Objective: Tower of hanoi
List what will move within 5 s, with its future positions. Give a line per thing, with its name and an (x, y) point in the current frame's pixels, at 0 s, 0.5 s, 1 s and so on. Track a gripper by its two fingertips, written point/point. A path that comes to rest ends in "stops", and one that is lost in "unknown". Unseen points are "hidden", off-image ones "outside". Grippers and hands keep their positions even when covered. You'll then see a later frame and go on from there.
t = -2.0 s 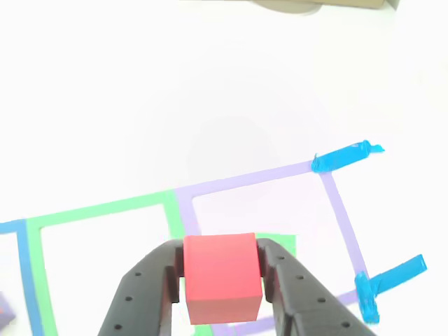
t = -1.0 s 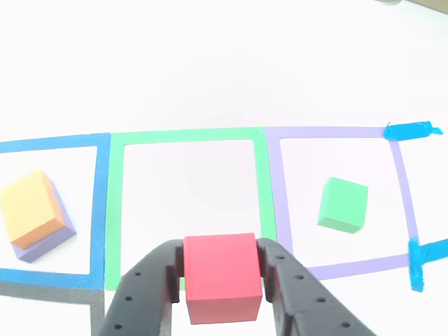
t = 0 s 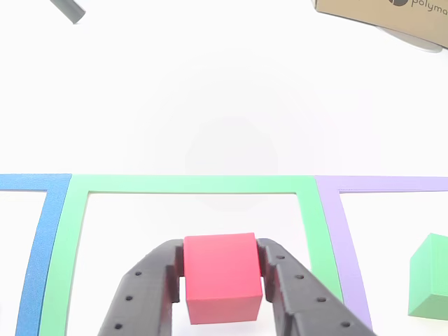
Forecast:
small red cube: (223, 279) (218, 278) (215, 305) (157, 309) (112, 248) (83, 195) (21, 266) hidden hidden hidden hidden
green cube: (446, 279) (447, 268) (445, 295) (358, 288) (255, 216) (187, 155) (144, 208) (120, 277) (136, 283) (152, 289) (151, 267)
black two-finger gripper: (179, 242)/(261, 242) (174, 242)/(259, 242) (129, 243)/(259, 242) (199, 244)/(259, 242) (220, 245)/(259, 242) (194, 243)/(259, 242) (99, 245)/(259, 242) (73, 249)/(259, 242) (59, 251)/(259, 242) (46, 254)/(259, 242) (78, 248)/(259, 242)

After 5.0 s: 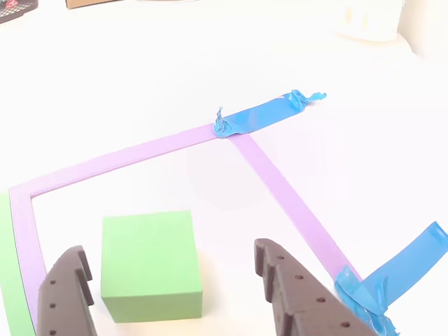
small red cube: hidden hidden hidden hidden (97, 333) hidden hidden hidden hidden (441, 335) (417, 332)
green cube: (151, 267) (190, 266) (196, 268) (202, 269) (207, 270) (207, 270) (208, 270) (208, 270) (208, 270) (209, 270) (189, 268)
black two-finger gripper: (78, 248)/(259, 242) (131, 242)/(259, 242) (138, 242)/(259, 242) (146, 242)/(259, 242) (152, 242)/(259, 242) (152, 242)/(259, 242) (152, 241)/(259, 242) (152, 241)/(259, 242) (152, 241)/(259, 241) (152, 242)/(259, 241) (168, 242)/(260, 242)

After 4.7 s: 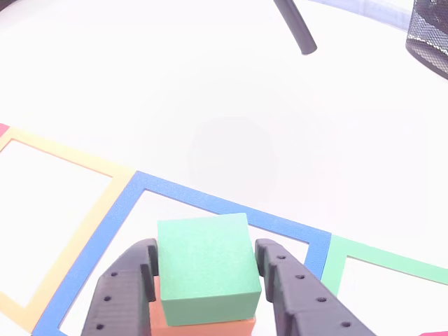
small red cube: (441, 335) (400, 329) (360, 322) (300, 273) (213, 161) (173, 163) (144, 238) (156, 260) (150, 237) (168, 257) (188, 267)
green cube: (209, 270) (176, 266) (143, 262) (112, 229) (83, 153) (43, 170) hidden hidden hidden hidden hidden
black two-finger gripper: (153, 242)/(260, 242) (178, 243)/(259, 242) (204, 244)/(259, 242) (220, 245)/(259, 242) (220, 245)/(259, 242) (149, 242)/(259, 242) (62, 250)/(259, 242) (58, 251)/(259, 241) (59, 251)/(259, 241) (69, 250)/(259, 241) (98, 247)/(259, 242)

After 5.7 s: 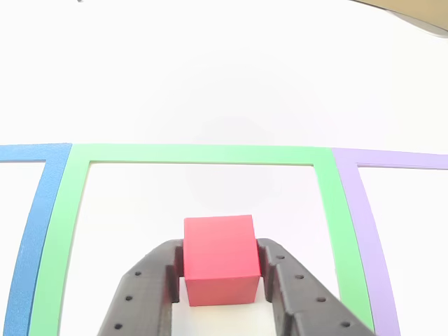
green cube: hidden hidden hidden (137, 240) (182, 235) (190, 264) (201, 291) (210, 297) (213, 288) (214, 285) (214, 289)
black two-finger gripper: (179, 242)/(261, 242) (179, 242)/(261, 242) (179, 242)/(261, 242) (179, 242)/(261, 242) (179, 242)/(261, 242) (179, 242)/(261, 241) (179, 242)/(261, 241) (179, 242)/(261, 241) (179, 242)/(261, 241) (155, 242)/(260, 241) (152, 242)/(259, 241)

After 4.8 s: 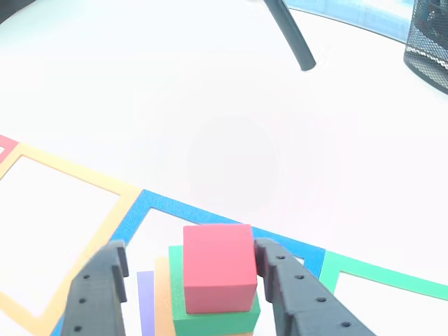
small red cube: (220, 269) hidden hidden (239, 307) hidden (56, 334) (26, 335) hidden hidden hidden hidden
green cube: (214, 289) hidden hidden (235, 319) (165, 324) (83, 330) (51, 334) (53, 334) (70, 335) (76, 335) (60, 335)
black two-finger gripper: (120, 242)/(259, 241) (200, 243)/(259, 242) (222, 245)/(259, 242) stops

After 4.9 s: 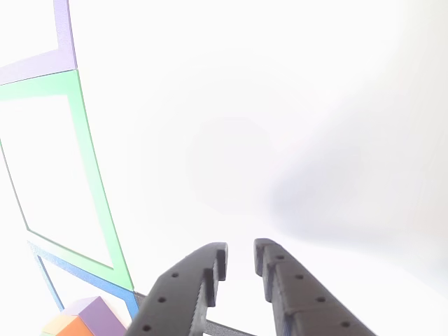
small red cube: hidden (71, 335) (76, 333) (60, 325) (49, 317) (49, 318) (55, 322) stops
green cube: (52, 335) (93, 332) (103, 319) (89, 311) (78, 305) (79, 306) (85, 309) stops

